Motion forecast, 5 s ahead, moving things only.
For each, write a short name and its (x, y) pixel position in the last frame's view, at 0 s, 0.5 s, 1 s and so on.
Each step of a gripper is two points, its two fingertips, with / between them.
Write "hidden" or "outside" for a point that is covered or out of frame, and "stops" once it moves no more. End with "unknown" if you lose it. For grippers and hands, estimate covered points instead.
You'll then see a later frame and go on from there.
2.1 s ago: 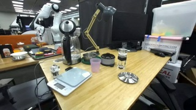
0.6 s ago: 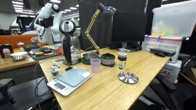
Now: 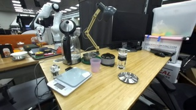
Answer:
black robot gripper: (23, 8)/(33, 5) (21, 22)/(36, 20) (21, 28)/(37, 26) (23, 30)/(37, 28) (30, 31)/(43, 31) (39, 34)/(51, 33) (42, 38)/(54, 37) (48, 42)/(56, 41) (55, 44)/(60, 43) (60, 44)/(65, 43) (63, 45)/(68, 44)

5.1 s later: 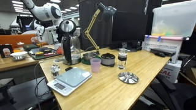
black robot gripper: (63, 45)/(68, 44) (63, 45)/(68, 44) (63, 45)/(68, 44) (63, 46)/(69, 45) (65, 48)/(70, 47) (66, 51)/(71, 49) (67, 53)/(72, 52) stops

